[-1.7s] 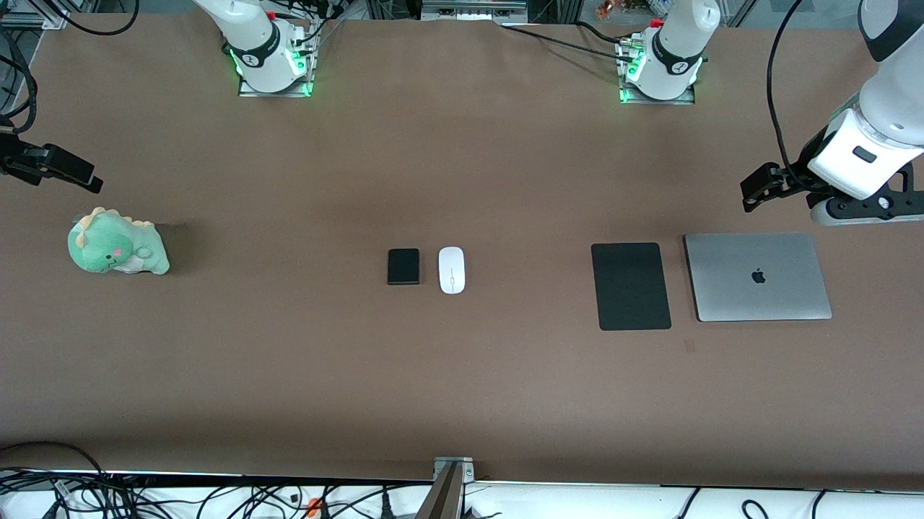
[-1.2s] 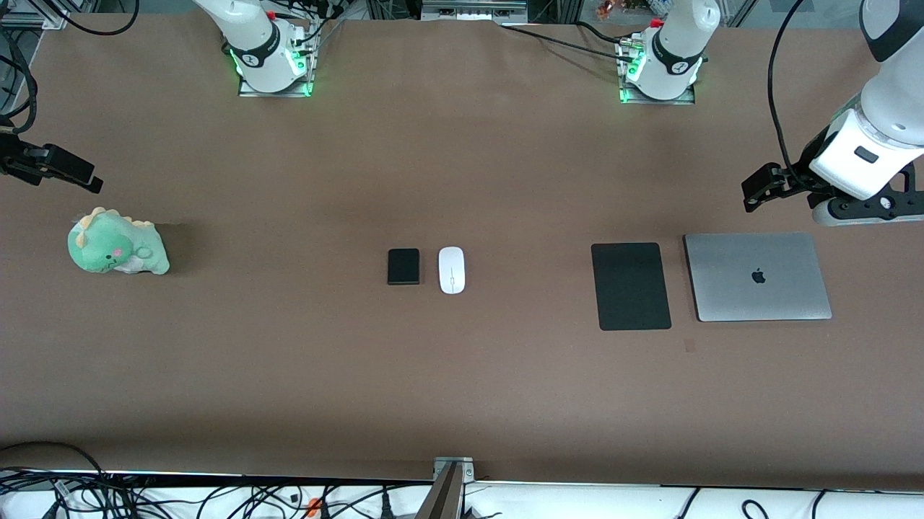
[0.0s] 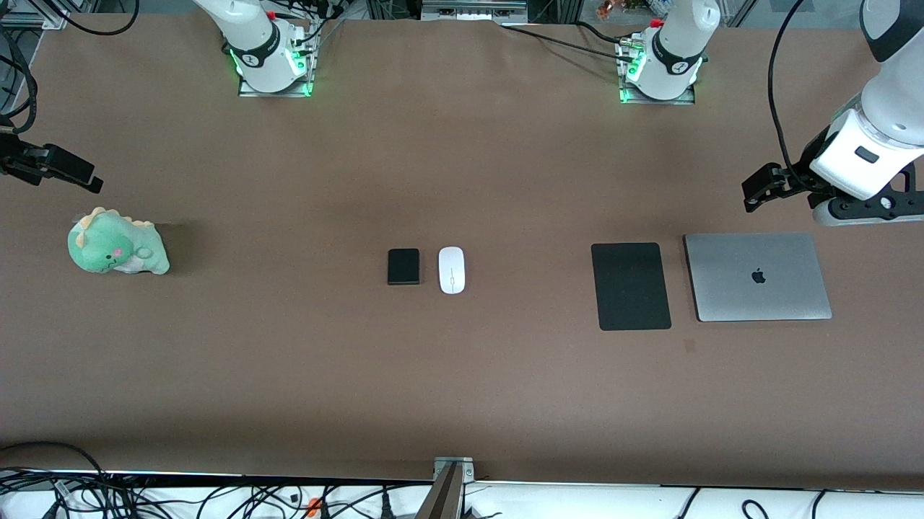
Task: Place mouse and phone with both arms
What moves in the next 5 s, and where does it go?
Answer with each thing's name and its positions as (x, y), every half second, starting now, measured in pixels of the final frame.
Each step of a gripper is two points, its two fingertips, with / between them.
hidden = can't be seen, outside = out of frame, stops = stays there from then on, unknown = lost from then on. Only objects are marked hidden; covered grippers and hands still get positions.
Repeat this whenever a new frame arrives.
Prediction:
white computer mouse: (452, 270) (452, 270) (452, 270) (452, 270) (452, 270) (452, 270) (452, 270) (456, 275) (467, 288) (487, 305) (564, 303)
robot's left gripper: (748, 206)/(807, 202) (749, 206)/(807, 202) (749, 207)/(807, 203) (720, 218)/(776, 216) (627, 223)/(678, 222) (515, 239)/(559, 238) (453, 254)/(491, 252) (430, 259)/(467, 256) (438, 264)/(462, 263) (472, 295)/(497, 295) (552, 303)/(578, 304)
robot's right gripper: (43, 180)/(98, 188) (43, 180)/(98, 188) (43, 180)/(98, 188) (43, 180)/(98, 188) (47, 181)/(101, 188) (81, 194)/(133, 200) (118, 217)/(167, 222) (149, 242)/(195, 246) (193, 255)/(238, 261) (222, 262)/(265, 270) (278, 273)/(321, 280)

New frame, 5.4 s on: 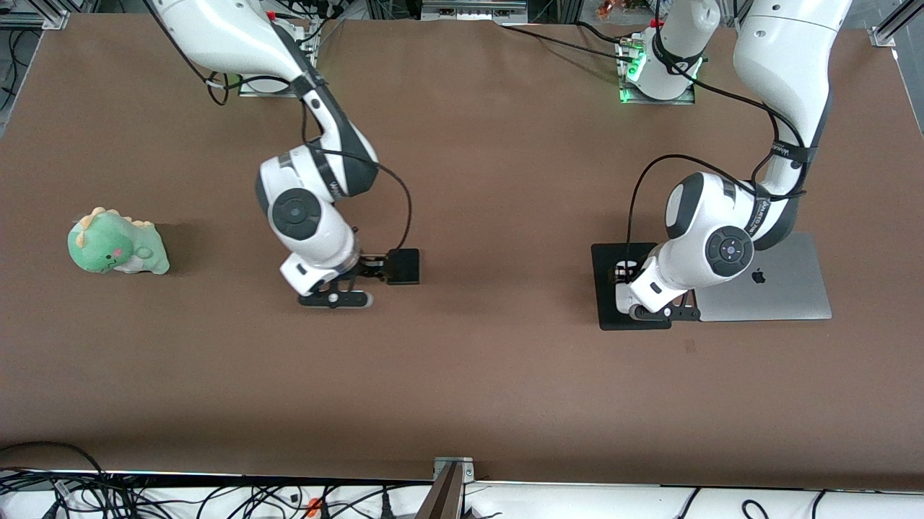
small black phone: (403, 267) (403, 267) (403, 267) (400, 267) (398, 267) (350, 274) (259, 274) (231, 267) (221, 265) stops
robot's left gripper: (614, 280)/(639, 281) (617, 277)/(641, 277) (623, 287)/(660, 286) (672, 280)/(715, 278) (739, 224)/(792, 223) (766, 203)/(824, 201) stops
robot's right gripper: (338, 277)/(379, 277) (379, 277)/(417, 273) (382, 274)/(419, 270) (384, 270)/(418, 268) (382, 266)/(412, 266) (331, 277)/(363, 273) (238, 279)/(270, 276) (212, 267)/(243, 268) (202, 266)/(232, 267) (196, 264)/(234, 264) (173, 255)/(213, 255)

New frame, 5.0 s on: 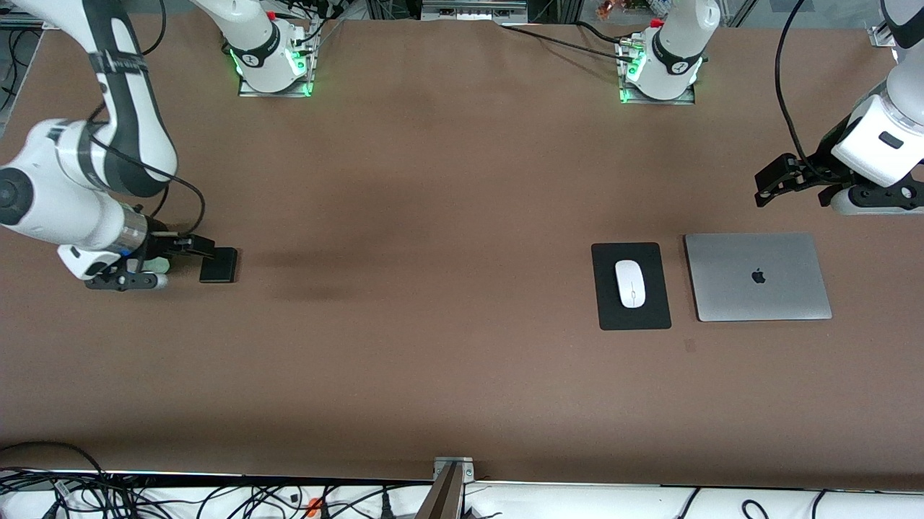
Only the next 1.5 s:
robot's right gripper: (171, 254)/(211, 254) (134, 222)/(179, 220) (81, 180)/(132, 180) (68, 164)/(123, 167)

